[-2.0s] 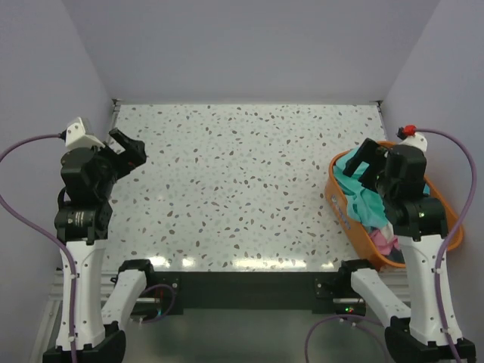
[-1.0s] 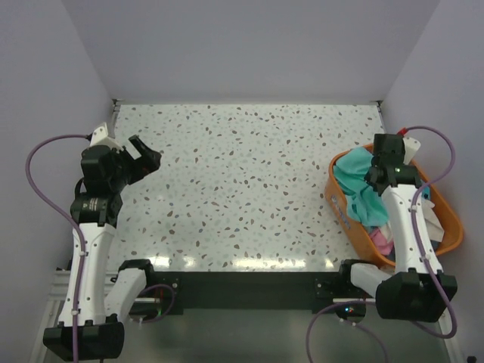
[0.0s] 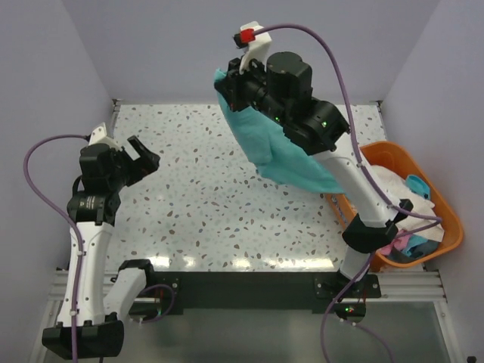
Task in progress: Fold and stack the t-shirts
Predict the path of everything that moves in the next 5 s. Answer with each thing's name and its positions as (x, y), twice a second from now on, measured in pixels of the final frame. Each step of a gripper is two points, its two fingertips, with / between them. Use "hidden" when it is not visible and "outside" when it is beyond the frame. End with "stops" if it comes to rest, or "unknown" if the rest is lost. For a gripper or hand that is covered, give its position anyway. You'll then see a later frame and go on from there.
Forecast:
teal t-shirt: (275, 142) (231, 129) (208, 149) (227, 186) (228, 189) (228, 189) (228, 189) (226, 187) (217, 182) (220, 139) (229, 142)
robot's left gripper: (134, 170)/(158, 156) (120, 174)/(145, 158) (112, 177)/(138, 159) (134, 192)/(156, 175) (160, 194)/(181, 180) (176, 206)/(190, 197) (185, 203)/(185, 203) (182, 193)/(182, 193) (179, 179)/(179, 179) (126, 84)/(126, 84) (162, 55)/(162, 55)
robot's right gripper: (219, 82)/(219, 82) (170, 58)/(170, 58) (203, 75)/(203, 75) (278, 157)/(305, 157) (260, 193)/(286, 192) (274, 204)/(300, 209) (274, 209)/(299, 215) (273, 209)/(293, 217) (279, 192)/(279, 192) (320, 109)/(320, 109) (296, 73)/(296, 73)

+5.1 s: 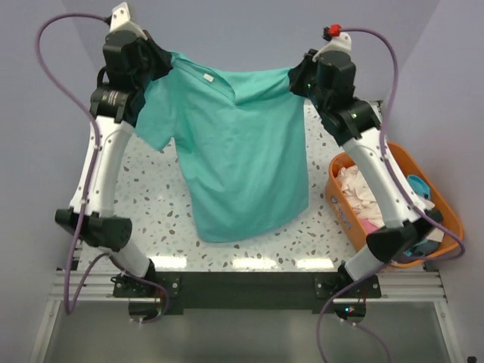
teal t-shirt: (231, 144) (221, 90) (225, 133) (234, 193) (234, 194) (240, 189) (238, 189) (221, 165) stops
robot's left gripper: (167, 52)/(167, 52) (141, 30)/(141, 30) (153, 175)/(156, 173) (141, 190)/(162, 173) (160, 218)/(181, 204) (162, 208)/(183, 195) (159, 186)/(179, 174) (161, 123)/(179, 113) (166, 139)/(189, 130) (187, 216)/(210, 209) (186, 238)/(203, 233)
robot's right gripper: (291, 71)/(291, 71) (297, 56)/(297, 56) (264, 216)/(264, 216) (247, 211)/(271, 209) (256, 214)/(281, 211) (256, 239)/(279, 233) (246, 269)/(267, 258) (248, 186)/(272, 186) (256, 170)/(279, 171) (257, 176)/(280, 177) (258, 176)/(281, 178)

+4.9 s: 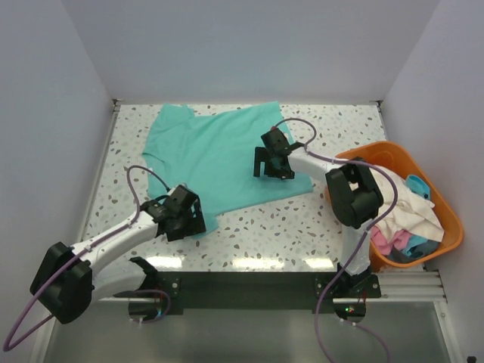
teal t-shirt: (220, 164) (220, 164) (221, 165) (222, 166) (227, 163) (229, 168) (230, 169) (230, 169) (229, 171) (228, 174) (228, 175)
robot's left gripper: (185, 237)/(205, 231) (188, 236)/(188, 236) (169, 252)/(196, 247) (169, 205)/(193, 193) (165, 183)/(186, 171) (159, 181)/(181, 171) (163, 226)/(186, 214) (174, 237)/(184, 232) (179, 236)/(179, 236) (179, 241)/(179, 241) (179, 241)/(179, 241)
robot's right gripper: (258, 176)/(281, 178) (259, 176)/(281, 178) (260, 177)/(283, 179) (261, 178)/(284, 180) (260, 187)/(283, 190) (261, 197)/(285, 201) (272, 203)/(297, 208) (281, 209)/(305, 216) (289, 217)/(313, 227) (292, 217)/(310, 228) (300, 223)/(305, 226)

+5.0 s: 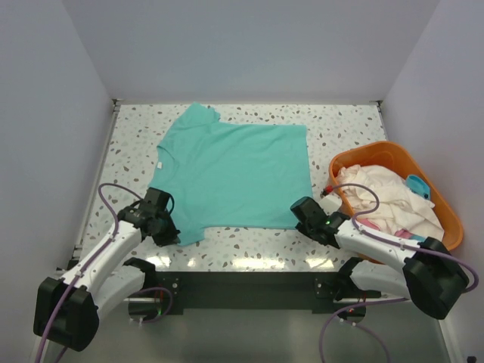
teal t-shirt: (228, 175) (232, 170) (234, 165) (233, 161) (233, 159) (233, 158) (233, 158) (233, 158) (233, 158) (231, 160) (225, 179)
robot's left gripper: (179, 241)/(179, 241) (182, 225)/(182, 225) (182, 190)/(182, 190) (185, 164)/(185, 164) (180, 156)/(198, 150) (186, 163)/(208, 156) (195, 174)/(216, 166) (161, 144)/(180, 132) (165, 145)/(187, 133) (172, 182)/(193, 171) (162, 211)/(182, 197)
robot's right gripper: (301, 224)/(304, 226) (305, 220)/(305, 220) (303, 194)/(303, 194) (300, 176)/(300, 176) (291, 166)/(305, 172) (268, 164)/(292, 170) (265, 183)/(288, 188) (268, 185)/(291, 190) (266, 176)/(290, 180) (263, 183)/(287, 184) (261, 212)/(285, 211)

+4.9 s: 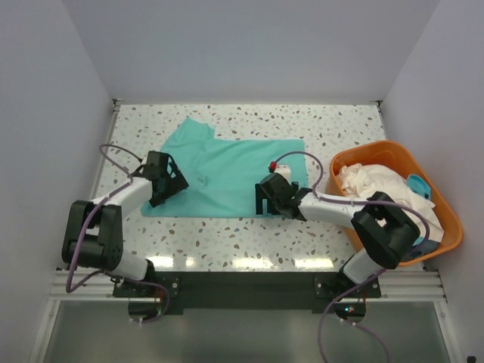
teal t-shirt: (225, 175) (222, 196) (222, 197) (222, 197) (222, 197) (222, 197) (222, 197) (222, 197) (222, 197) (222, 198) (222, 202)
robot's left gripper: (165, 203)/(185, 190) (156, 228)/(176, 211) (151, 159)/(172, 143) (168, 139)/(185, 131) (176, 139)/(176, 139) (178, 142)/(178, 142) (176, 139)/(176, 139) (176, 140)/(176, 140) (176, 140)/(176, 140) (175, 143)/(175, 143) (168, 166)/(168, 166)
robot's right gripper: (261, 207)/(284, 206) (266, 223)/(291, 225) (274, 156)/(299, 164) (283, 146)/(307, 151) (279, 140)/(303, 144) (278, 144)/(298, 147) (287, 150)/(290, 150) (290, 151)/(297, 152) (292, 153)/(292, 153) (291, 158)/(291, 158) (296, 173)/(296, 173)

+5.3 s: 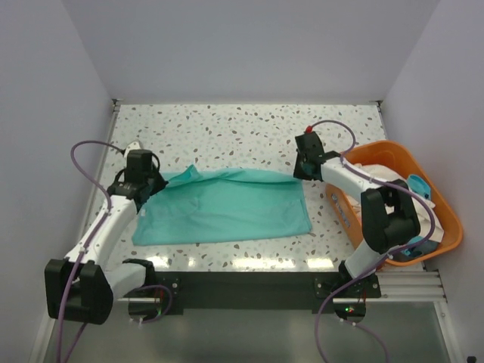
teal t-shirt: (222, 206) (222, 210) (222, 211) (222, 211) (222, 211) (222, 211) (225, 205) (234, 191) (240, 184) stops
robot's left gripper: (162, 182)/(162, 182) (156, 203)/(156, 203) (154, 217)/(156, 214) (144, 214)/(163, 194) (140, 209)/(159, 188) (158, 214)/(177, 195) (177, 198)/(195, 183) (222, 133)/(238, 122) (238, 127)/(253, 118) (226, 125)/(248, 121) (200, 240)/(221, 235)
robot's right gripper: (300, 175)/(300, 175) (302, 179)/(302, 179) (303, 180)/(303, 180) (288, 177)/(312, 181) (271, 176)/(295, 178) (262, 178)/(286, 179) (262, 197)/(284, 198) (245, 236)/(268, 234) (235, 231)/(259, 228) (256, 220)/(282, 221) (270, 245)/(288, 246)

